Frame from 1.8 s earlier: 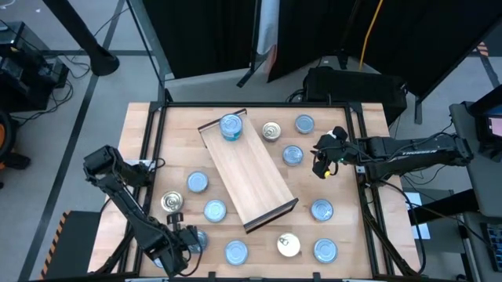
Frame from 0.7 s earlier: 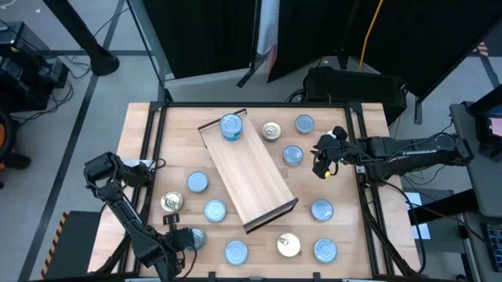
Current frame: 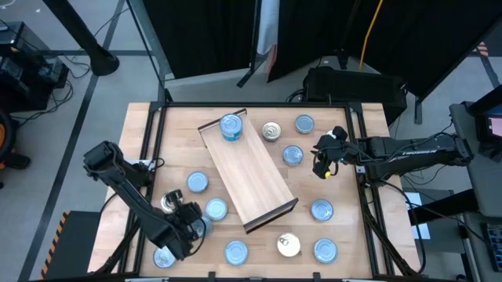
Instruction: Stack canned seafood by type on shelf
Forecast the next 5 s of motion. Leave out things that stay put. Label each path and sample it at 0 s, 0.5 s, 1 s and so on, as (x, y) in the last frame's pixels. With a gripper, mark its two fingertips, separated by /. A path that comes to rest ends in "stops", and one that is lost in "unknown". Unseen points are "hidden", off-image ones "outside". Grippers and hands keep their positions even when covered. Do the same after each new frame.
pink-labelled seafood can: (202, 226) (202, 227) (203, 227) (198, 229) (194, 230) (190, 230) (191, 227) (193, 225) (193, 223) (189, 221) (188, 222)
robot's left gripper: (192, 209)/(192, 209) (183, 223)/(183, 223) (189, 228)/(189, 228) (188, 230)/(188, 230) (189, 229)/(189, 229) (184, 224)/(184, 224) (174, 214)/(174, 214) (180, 216)/(187, 222) (181, 217)/(195, 225) (180, 216)/(194, 224) (178, 214)/(192, 222)
robot's right gripper: (311, 151)/(313, 148) (312, 152)/(314, 148) (312, 152)/(314, 148) (312, 152)/(314, 148) (312, 152)/(314, 148) (312, 152)/(314, 148) (312, 152)/(314, 148) (312, 152)/(314, 148) (306, 147)/(308, 143) (303, 140)/(305, 137) (303, 140)/(306, 137)

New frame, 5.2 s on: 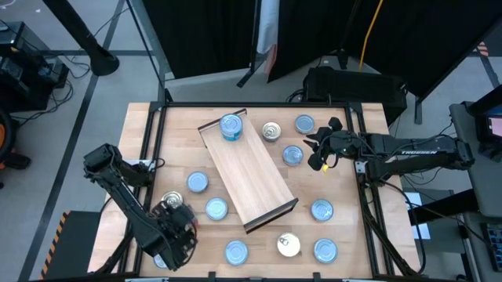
pink-labelled seafood can: (187, 223) hidden hidden hidden hidden hidden (179, 223) (177, 219) hidden hidden hidden
robot's left gripper: (179, 214)/(189, 229) (191, 210)/(183, 225) (197, 212)/(184, 224) (196, 216)/(189, 221) (195, 220)/(195, 221) (190, 216)/(190, 217) (166, 228)/(177, 232) (168, 218)/(187, 218) (171, 225)/(189, 224) (182, 221)/(189, 221) (203, 162)/(210, 165)
robot's right gripper: (303, 140)/(306, 137) (304, 141)/(306, 137) (305, 142)/(307, 138) (305, 142)/(307, 138) (305, 142)/(307, 138) (305, 142)/(307, 138) (305, 143)/(307, 140) (305, 145)/(306, 141) (305, 145)/(307, 141) (304, 144)/(306, 141) (294, 143)/(295, 139)

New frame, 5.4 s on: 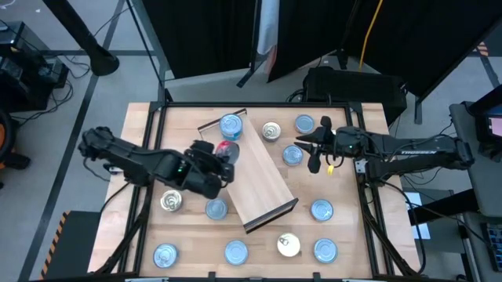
pink-labelled seafood can: (227, 153) (243, 158) (237, 160) (237, 158) (230, 157) (228, 156) (249, 151) (249, 153) (250, 155) (252, 156) (247, 155)
robot's left gripper: (223, 154)/(230, 156) (238, 161)/(245, 164) (237, 158)/(244, 159) (229, 154)/(238, 156) (221, 151)/(232, 154) (224, 151)/(231, 152) (247, 147)/(254, 148) (242, 148)/(249, 149) (236, 148)/(251, 150) (227, 153)/(242, 157) (221, 166)/(235, 174)
robot's right gripper: (294, 143)/(295, 139) (278, 157)/(278, 152) (277, 167)/(276, 163) (277, 170)/(277, 166) (277, 170)/(277, 165) (277, 170)/(276, 163) (277, 170)/(276, 162) (277, 170)/(276, 163) (272, 171)/(272, 163) (265, 166)/(265, 159) (260, 160)/(260, 153)

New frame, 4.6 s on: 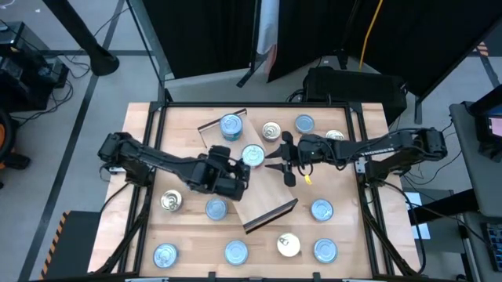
pink-labelled seafood can: (253, 156) (247, 155) (243, 155) stops
robot's left gripper: (226, 155)/(241, 160) (218, 166)/(233, 173) (204, 161)/(219, 167) (193, 174)/(207, 183) (190, 179)/(202, 190) (196, 201)/(205, 216) (197, 196)/(206, 211) (197, 199)/(206, 214) (179, 247)/(183, 260) (166, 251)/(166, 252) (167, 241)/(167, 242)
robot's right gripper: (265, 165)/(265, 158) (259, 161)/(259, 154) (252, 149)/(252, 142) (269, 153)/(269, 145) (302, 171)/(303, 164) (308, 167)/(310, 161) (309, 149)/(313, 144) (308, 140)/(312, 135) (308, 147)/(311, 141) (305, 144)/(308, 139) (304, 145)/(308, 140)

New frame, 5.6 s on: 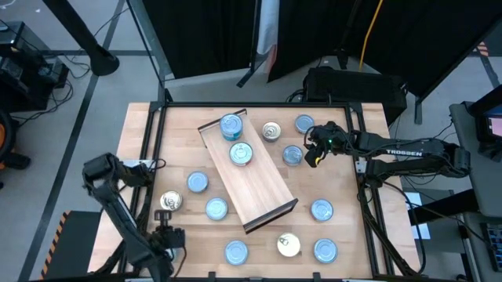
teal-labelled seafood can: (165, 255) (166, 255) (168, 255) (170, 254) (176, 252) (178, 248) stops
robot's left gripper: (171, 231)/(171, 232) (169, 244)/(169, 244) (168, 244)/(168, 244) (171, 239)/(171, 239) (176, 227)/(176, 227) (167, 237)/(167, 237) (169, 238)/(169, 238) (172, 237)/(172, 237) (172, 239)/(172, 239) (173, 236)/(173, 236) (173, 242)/(173, 242)

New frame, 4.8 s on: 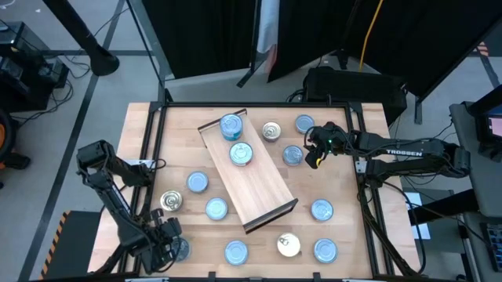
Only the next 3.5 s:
teal-labelled seafood can: (179, 248) (179, 248) (179, 248) (179, 247) (178, 243) (187, 233) (208, 232) (212, 233)
robot's left gripper: (171, 235)/(171, 235) (173, 239)/(173, 239) (174, 240)/(174, 240) (174, 237)/(174, 237) (175, 234)/(175, 234) (182, 225)/(182, 225) (185, 221)/(185, 221) (201, 230)/(201, 230)

